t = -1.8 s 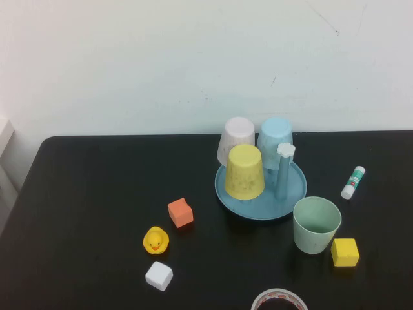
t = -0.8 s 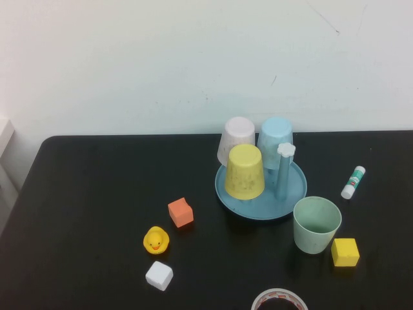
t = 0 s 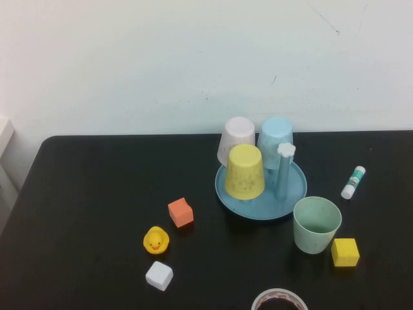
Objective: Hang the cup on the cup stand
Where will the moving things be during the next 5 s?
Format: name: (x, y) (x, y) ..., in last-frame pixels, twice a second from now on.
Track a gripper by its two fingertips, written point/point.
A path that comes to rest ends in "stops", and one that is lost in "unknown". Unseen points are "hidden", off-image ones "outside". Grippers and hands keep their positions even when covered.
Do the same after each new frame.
light green cup: (316, 225) (316, 225) (316, 225) (316, 225) (316, 225) (316, 225) (316, 225) (312, 205) (265, 79) (134, 135) (63, 159)
robot's left gripper: outside outside outside (30, 200)/(30, 200) (66, 234)/(66, 234) (102, 217)/(102, 217) (104, 212)/(104, 212) outside outside (19, 171)/outside (11, 166)/outside
robot's right gripper: outside outside outside outside (399, 226)/outside (325, 196)/(341, 188) (319, 214)/(327, 209) (320, 192)/(322, 191) (280, 60)/(282, 58) (106, 120)/(106, 115) (52, 65)/(51, 59)

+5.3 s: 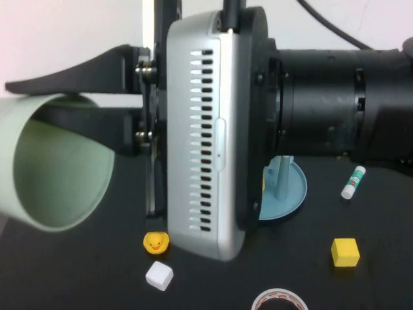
light green cup: (45, 161) (17, 177) (8, 185) (8, 185) (11, 194) (23, 214) hidden (44, 158) (127, 147) (265, 129) (299, 135)
robot's left gripper: outside outside outside outside outside (1, 158)/outside outside outside (138, 75)/(167, 121) (291, 67)/(314, 105) (327, 105)/(349, 130)
robot's right gripper: (16, 97)/(15, 91) outside outside outside outside (7, 192)/(10, 116) (193, 255)/(189, 202) outside outside outside outside

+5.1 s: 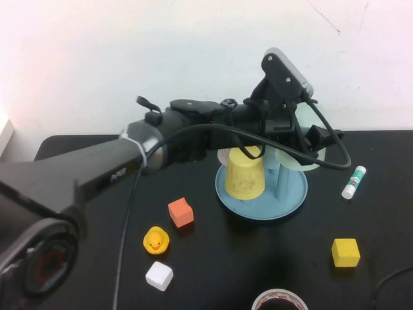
light green cup: (300, 137) (290, 146) (289, 154) (288, 160) (288, 166) (287, 170) stops
robot's left gripper: (323, 105)/(345, 128) (306, 117)/(329, 137) (304, 122)/(329, 141) (292, 74)/(327, 94) outside outside outside (19, 225)/(19, 225) outside outside outside

